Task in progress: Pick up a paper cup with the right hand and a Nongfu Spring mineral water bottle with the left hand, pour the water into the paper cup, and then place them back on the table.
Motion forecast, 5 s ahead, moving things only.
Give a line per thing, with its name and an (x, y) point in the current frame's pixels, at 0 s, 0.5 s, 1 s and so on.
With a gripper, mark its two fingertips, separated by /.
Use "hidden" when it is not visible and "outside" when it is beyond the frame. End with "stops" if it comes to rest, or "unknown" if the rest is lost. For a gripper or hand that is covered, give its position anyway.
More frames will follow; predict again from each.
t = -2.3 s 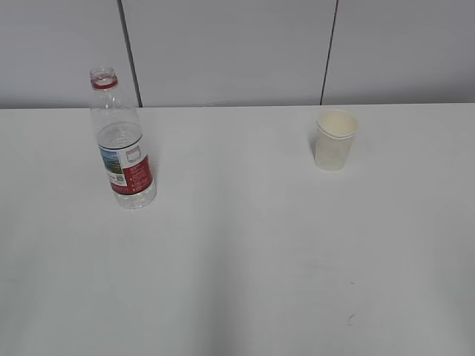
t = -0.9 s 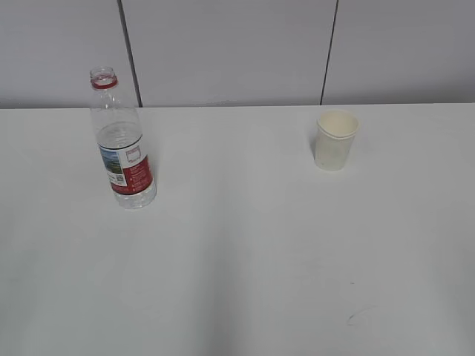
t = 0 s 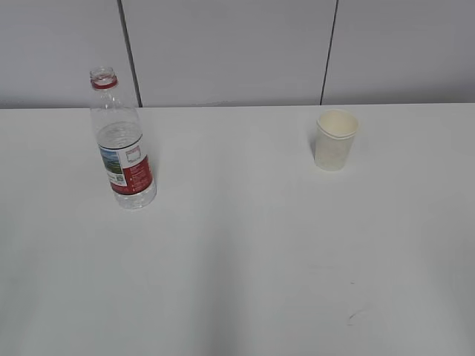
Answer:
robot's left gripper: outside outside outside outside outside outside outside outside outside outside outside/(34, 161)
robot's right gripper: outside outside outside outside outside outside outside outside (466, 157)/outside (430, 159)/outside (422, 152)/(470, 137)

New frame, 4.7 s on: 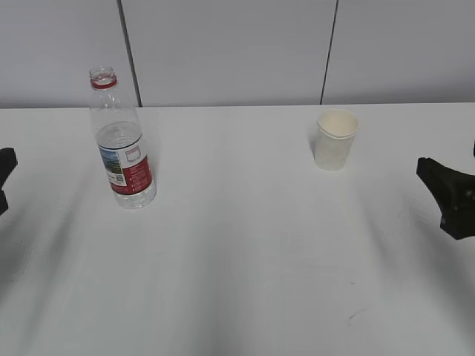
robot's left gripper: outside/(1, 155) (14, 161)/(50, 172) (39, 178)/(70, 189) (44, 184)/(75, 195) stops
robot's right gripper: (426, 161)/(474, 145) (413, 160)/(459, 145) (397, 174)/(439, 158) (384, 182)/(423, 170) (368, 174)/(405, 165) (357, 163)/(392, 155) (344, 161)/(381, 153) (334, 154)/(369, 146) (328, 148)/(361, 140) (319, 140)/(351, 131) (320, 141)/(348, 133)

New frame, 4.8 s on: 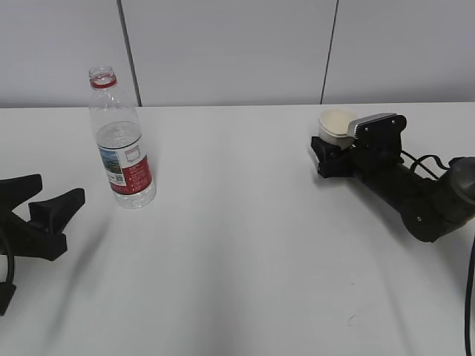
clear water bottle with red label: (122, 142) (122, 142) (122, 142) (122, 142) (123, 142) (123, 142) (123, 142) (126, 142) (124, 132) (126, 128) (131, 126)
white paper cup: (335, 139) (336, 138) (336, 138) (336, 138) (335, 138) (332, 139) (329, 139) (319, 144) (304, 153) (283, 165) (261, 176)
robot's left gripper: (45, 185)/(74, 195) (52, 194)/(81, 204) (68, 194)/(101, 205) (80, 166)/(115, 179) (107, 160)/(137, 172) (129, 158)/(154, 168) (126, 156)/(148, 163) (129, 157)/(148, 164) (123, 155)/(142, 167) (119, 133)/(137, 151) (124, 123)/(140, 146)
robot's right gripper: (319, 140)/(349, 132) (321, 141)/(347, 134) (321, 141)/(346, 134) (321, 141)/(346, 134) (321, 141)/(346, 135) (320, 141)/(344, 135) (315, 143)/(339, 136) (306, 148)/(326, 140) (292, 156)/(310, 144) (270, 178)/(282, 162) (235, 191)/(245, 172)

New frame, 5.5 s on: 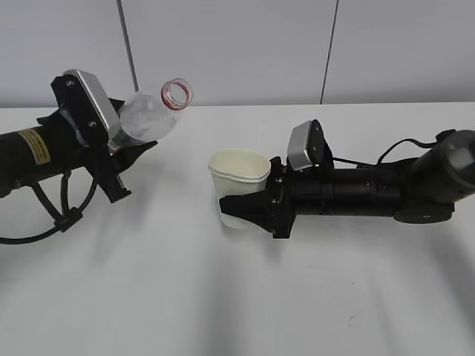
clear water bottle with red label: (136, 125) (134, 124) (132, 119) (131, 113) (131, 110) (131, 110) (131, 109) (131, 107) (131, 105) stops
white paper cup: (239, 188) (230, 192) (206, 202) (202, 197) (202, 194) (203, 193) (203, 195) (204, 198) stops
robot's left gripper: (136, 113)/(150, 139) (137, 110)/(148, 138) (133, 103)/(143, 131) (129, 89)/(139, 118) (127, 86)/(136, 114) (126, 84)/(133, 113) (126, 83)/(131, 112) (125, 80)/(131, 108) (124, 79)/(131, 107) stops
robot's right gripper: (226, 197)/(234, 177) (220, 203)/(226, 182) (197, 213)/(200, 189) (194, 210)/(196, 186) (194, 206)/(198, 182) (195, 206)/(199, 182) (195, 208)/(199, 184) (196, 212)/(199, 188) stops

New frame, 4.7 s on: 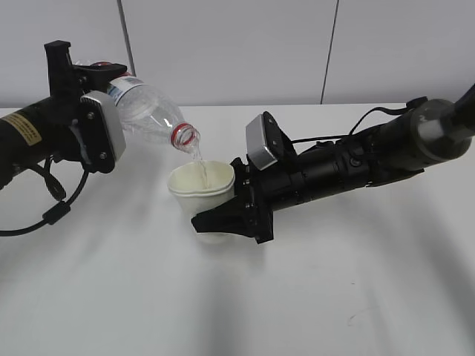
clear water bottle with red label: (131, 103) (131, 102) (131, 101) (131, 101) (131, 100) (131, 99) (131, 103) (126, 96) (122, 95) (132, 112) (141, 124)
white paper cup: (204, 201) (204, 201) (204, 201) (204, 202) (205, 202) (205, 203) (204, 201) (205, 199) (212, 187) (235, 162) (265, 143)
robot's left gripper: (124, 75)/(131, 103) (124, 75)/(131, 103) (124, 74)/(131, 102) (124, 73)/(131, 101) (124, 73)/(131, 101) (124, 72)/(131, 100) (127, 83)/(135, 110) (118, 86)/(137, 109) (120, 106)/(143, 119) (130, 124)/(151, 136) (147, 140)/(166, 149)
robot's right gripper: (197, 215)/(199, 190) (197, 215)/(199, 190) (197, 215)/(199, 190) (197, 215)/(199, 190) (198, 216)/(200, 191) (198, 217)/(200, 192) (197, 215)/(200, 190) (197, 214)/(199, 188) (198, 203)/(202, 178) (227, 171)/(235, 151) (256, 150)/(266, 132)

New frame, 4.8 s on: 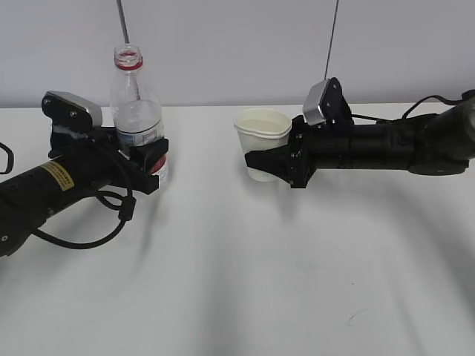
clear water bottle with red label: (140, 121) (145, 130) (150, 140) (155, 148) (155, 148) (156, 148) (157, 148) (157, 147) (155, 147) (153, 145) (151, 142)
white paper cup: (263, 144) (270, 142) (278, 141) (285, 139) (286, 139) (286, 145) (284, 152) (283, 156) stops
robot's left gripper: (141, 134)/(161, 144) (155, 153)/(173, 162) (158, 162)/(176, 172) (159, 164)/(177, 173) (160, 164)/(178, 173) (161, 163)/(178, 173) (161, 163)/(178, 173) (155, 170)/(180, 186) (153, 173)/(179, 190) (128, 185)/(156, 202) (96, 169)/(126, 182)
robot's right gripper: (249, 155)/(258, 137) (261, 142)/(273, 125) (268, 142)/(282, 128) (273, 142)/(288, 129) (273, 142)/(289, 128) (273, 149)/(289, 136) (273, 156)/(289, 144) (266, 165)/(286, 145) (274, 171)/(292, 153) (300, 182)/(313, 166) (317, 175)/(331, 161)

